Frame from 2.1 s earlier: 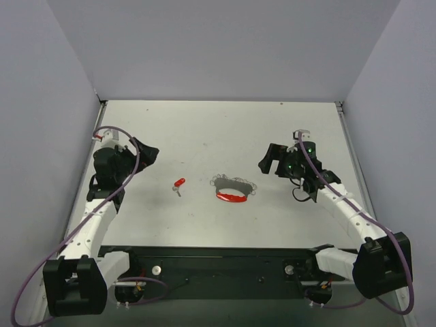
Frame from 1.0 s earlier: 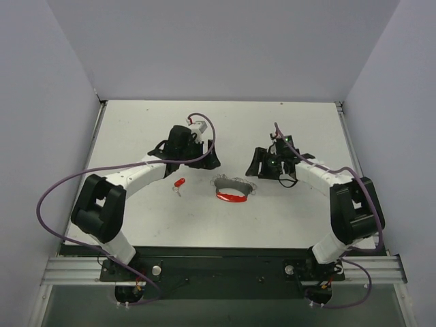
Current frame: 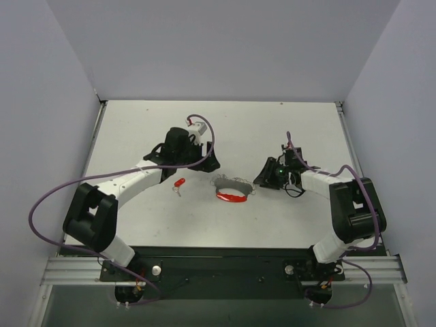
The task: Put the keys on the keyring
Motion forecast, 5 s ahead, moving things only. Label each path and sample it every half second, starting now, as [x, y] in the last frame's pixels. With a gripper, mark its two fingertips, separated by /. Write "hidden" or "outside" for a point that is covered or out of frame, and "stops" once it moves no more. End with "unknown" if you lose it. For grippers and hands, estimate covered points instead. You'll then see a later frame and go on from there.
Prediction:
metal keyring holder with red handle: [232, 189] [232, 189] [232, 189] [229, 189] [229, 189] [227, 189] [225, 189] [225, 189] [225, 189] [226, 186] [226, 183]
robot's right gripper: [254, 183]/[258, 184] [253, 186]/[257, 188] [254, 187]/[255, 187] [253, 187]/[253, 187] [248, 183]/[256, 185] [248, 186]/[249, 186] [248, 183]/[248, 183] [246, 187]/[251, 189] [246, 190]/[248, 191] [246, 192]/[246, 192] [240, 163]/[240, 163]

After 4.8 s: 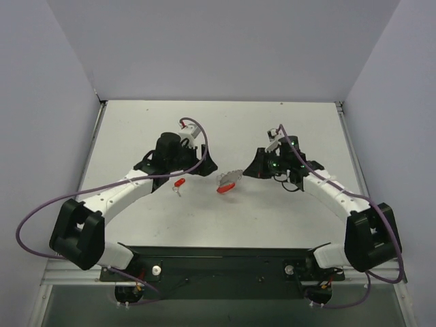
metal keyring holder with red handle: [228, 181] [220, 188] [218, 194] [232, 188] [244, 181] [240, 183] [231, 183] [227, 184] [227, 188] [228, 193] [244, 204]
robot's left gripper: [201, 163]/[217, 167] [207, 147]/[218, 160] [217, 159]/[218, 177] [223, 157]/[221, 175] [230, 157]/[227, 172] [235, 152]/[231, 164] [239, 154]/[237, 163] [240, 156]/[238, 164] [239, 156]/[238, 164] [233, 156]/[232, 168] [229, 166]/[228, 181]
robot's right gripper: [244, 173]/[244, 173] [232, 169]/[232, 169] [237, 180]/[237, 180] [239, 173]/[239, 173] [240, 162]/[240, 162] [240, 161]/[240, 161] [239, 161]/[239, 161] [238, 162]/[238, 162] [237, 169]/[237, 169] [236, 174]/[236, 174] [243, 187]/[243, 187]

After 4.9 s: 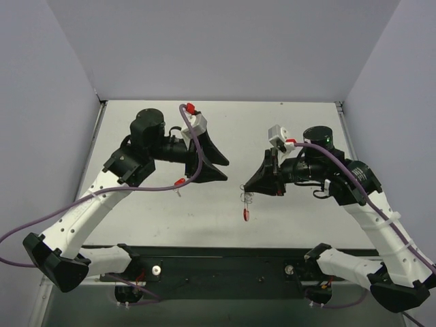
metal keyring holder with red handle: [246, 203] [236, 208] [237, 207] [237, 207] [236, 202] [236, 192] [229, 196] [224, 202] [223, 197] [223, 184] [222, 183]
robot's left gripper: [229, 163]/[228, 178] [235, 178]/[234, 190] [238, 182]/[237, 191] [239, 187]/[239, 190] [240, 185]/[240, 185] [237, 174]/[237, 174] [229, 179]/[229, 179] [222, 185]/[222, 185] [221, 182]/[221, 182] [218, 164]/[218, 164] [221, 169]/[221, 169]
robot's right gripper: [243, 186]/[243, 186] [238, 188]/[238, 188] [237, 188]/[237, 188] [237, 188]/[237, 188] [239, 191]/[239, 184] [246, 188]/[250, 165] [244, 183]/[249, 163] [243, 177]/[249, 159] [236, 183]/[237, 164] [230, 177]/[230, 165] [225, 171]/[225, 161]

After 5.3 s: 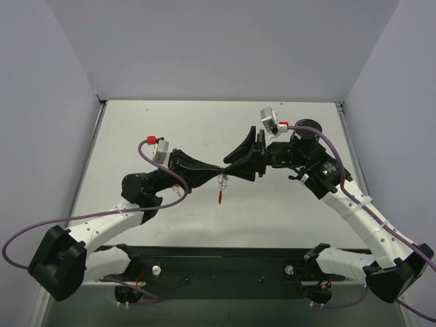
metal keyring holder with red handle: [221, 187] [217, 190] [219, 194] [231, 200] [225, 208] [228, 209] [234, 214] [237, 225] [240, 232] [241, 229] [238, 217]
robot's left gripper: [220, 170]/[220, 170] [220, 170]/[220, 170] [214, 163]/[214, 186] [219, 158]/[220, 181] [226, 180]/[225, 195] [224, 180]/[223, 194] [223, 182]/[221, 197] [221, 185]/[220, 199] [221, 185]/[220, 199] [220, 184]/[219, 198] [218, 171]/[219, 185]
robot's right gripper: [223, 169]/[223, 161] [221, 168]/[221, 168] [225, 172]/[225, 172] [234, 181]/[234, 181] [227, 191]/[227, 191] [229, 189]/[229, 189] [234, 196]/[234, 196] [242, 203]/[242, 203] [248, 215]/[248, 215] [246, 214]/[246, 214] [238, 188]/[238, 188]

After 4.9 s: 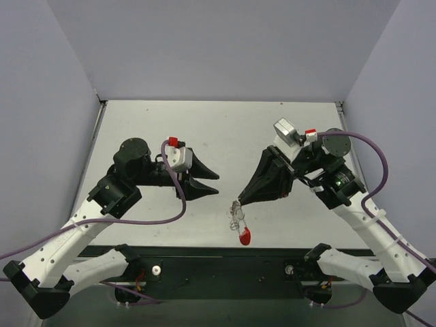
metal keyring holder with red handle: [239, 222] [236, 203] [232, 183] [232, 182] [233, 183] [234, 183] [236, 185] [240, 184] [240, 194] stops
robot's left gripper: [219, 176]/[219, 191] [217, 158]/[220, 172] [230, 155]/[229, 169] [232, 157]/[231, 169] [235, 156]/[233, 166] [236, 160]/[236, 163] [239, 158]/[239, 158] [242, 169]/[242, 169] [239, 175]/[239, 175] [239, 174]/[239, 174] [235, 158]/[239, 179]
robot's right gripper: [240, 200]/[240, 200] [235, 169]/[235, 169] [238, 164]/[238, 164] [239, 163]/[239, 163] [238, 165]/[238, 165] [240, 164]/[240, 164] [241, 175]/[243, 158] [240, 172]/[243, 159] [241, 172]/[243, 166] [240, 173]/[240, 173] [242, 171]/[242, 171]

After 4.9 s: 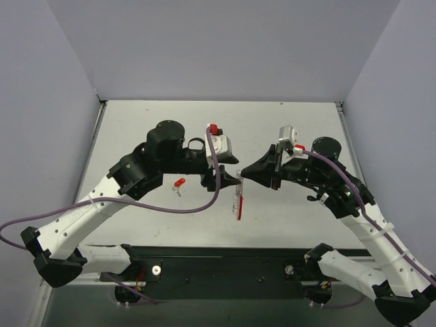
metal keyring holder with red handle: [239, 198] [239, 197] [237, 193] [234, 187] [231, 182] [233, 185] [233, 186] [237, 182] [232, 176] [224, 186] [212, 181]
robot's left gripper: [238, 162]/[241, 181] [212, 139]/[217, 156] [224, 154]/[222, 169] [231, 158]/[229, 171] [234, 162]/[233, 165] [233, 160]/[233, 167] [233, 162]/[233, 164] [233, 162]/[233, 164] [229, 157]/[229, 159] [221, 175]/[222, 177] [211, 174]/[211, 176]
robot's right gripper: [241, 171]/[241, 171] [245, 169]/[245, 169] [233, 165]/[233, 165] [233, 164]/[233, 164] [234, 164]/[234, 164] [235, 164]/[235, 164] [236, 164]/[236, 164] [236, 165]/[236, 163] [244, 176]/[250, 152] [242, 170]/[250, 149] [233, 166]/[246, 143]

